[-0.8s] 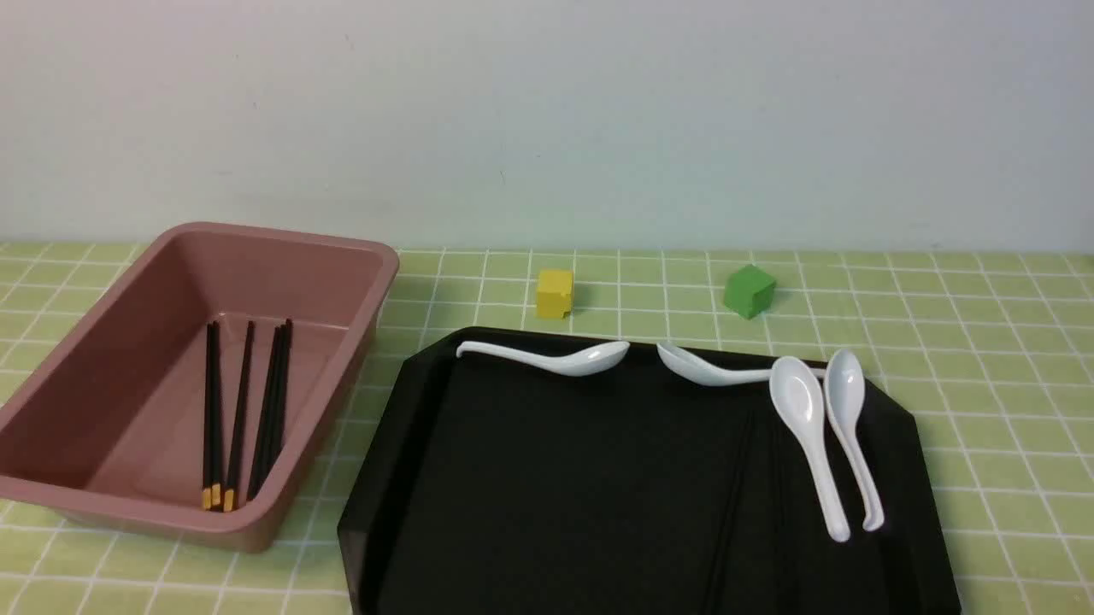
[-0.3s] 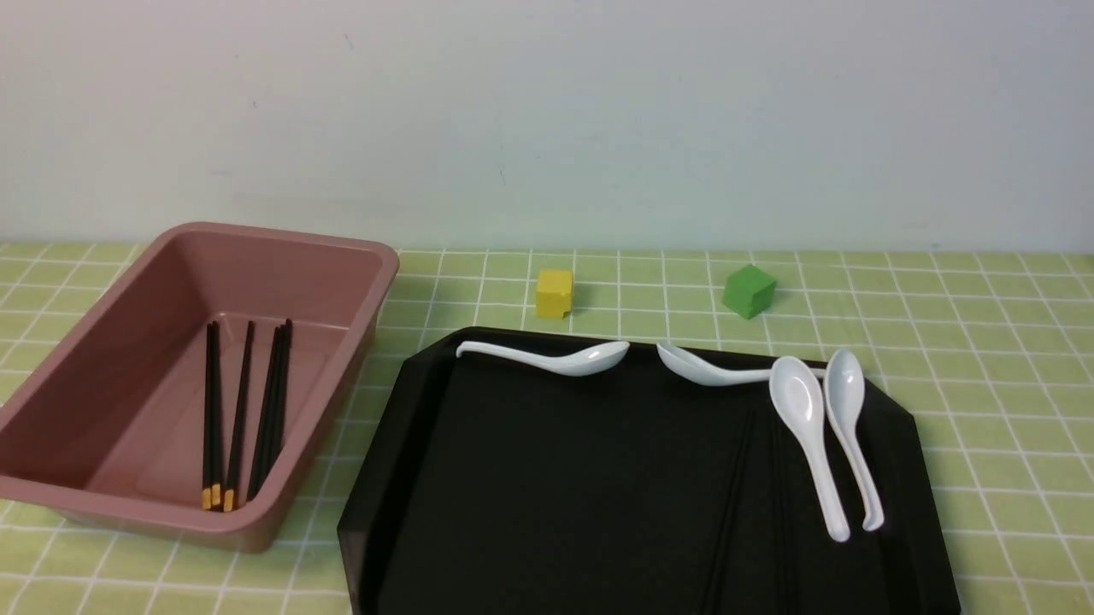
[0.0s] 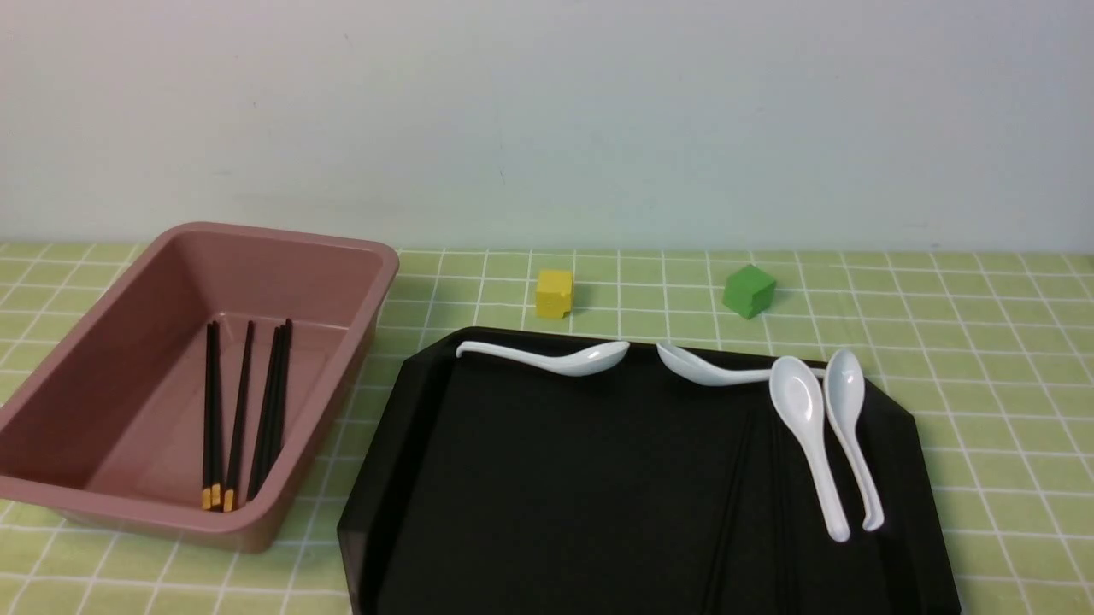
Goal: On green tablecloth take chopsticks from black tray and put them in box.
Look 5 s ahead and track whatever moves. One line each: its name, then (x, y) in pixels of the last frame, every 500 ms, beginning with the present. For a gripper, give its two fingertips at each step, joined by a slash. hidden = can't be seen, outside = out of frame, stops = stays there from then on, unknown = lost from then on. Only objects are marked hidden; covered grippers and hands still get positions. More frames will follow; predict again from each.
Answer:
black chopstick with gold band: (725, 524) (725, 524) (725, 524) (725, 524) (725, 524) (725, 524) (725, 524) (725, 524) (721, 524) (691, 453) (394, 259)
black chopstick with gold band: (733, 524) (733, 524) (733, 524) (733, 524) (733, 524) (733, 524) (733, 524) (733, 524) (730, 524) (700, 455) (402, 259)
robot's right gripper: outside outside outside outside outside outside (714, 582)/(722, 581) (687, 557)/(753, 562) (700, 560)/(719, 562) (699, 505)/(719, 508) (420, 243)/(440, 243)

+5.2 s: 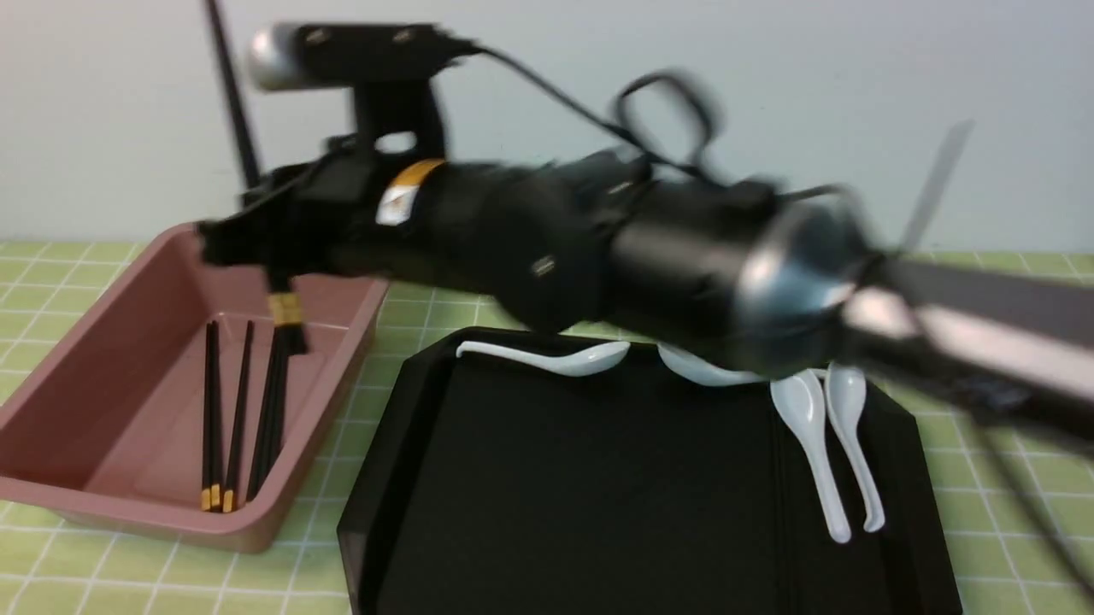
black chopstick with gold band: (248, 169) (219, 357) (193, 394) (183, 408) stops
black chopstick with gold band: (256, 167) (237, 357) (269, 398) (282, 415) stops
robot's right gripper: (246, 217)/(269, 213) (206, 355)/(251, 343) (384, 270)/(391, 265) (730, 233)/(730, 233) (924, 448)/(925, 446) (908, 513)/(911, 511) (903, 542)/(907, 538) (945, 541)/(951, 534) outside outside outside

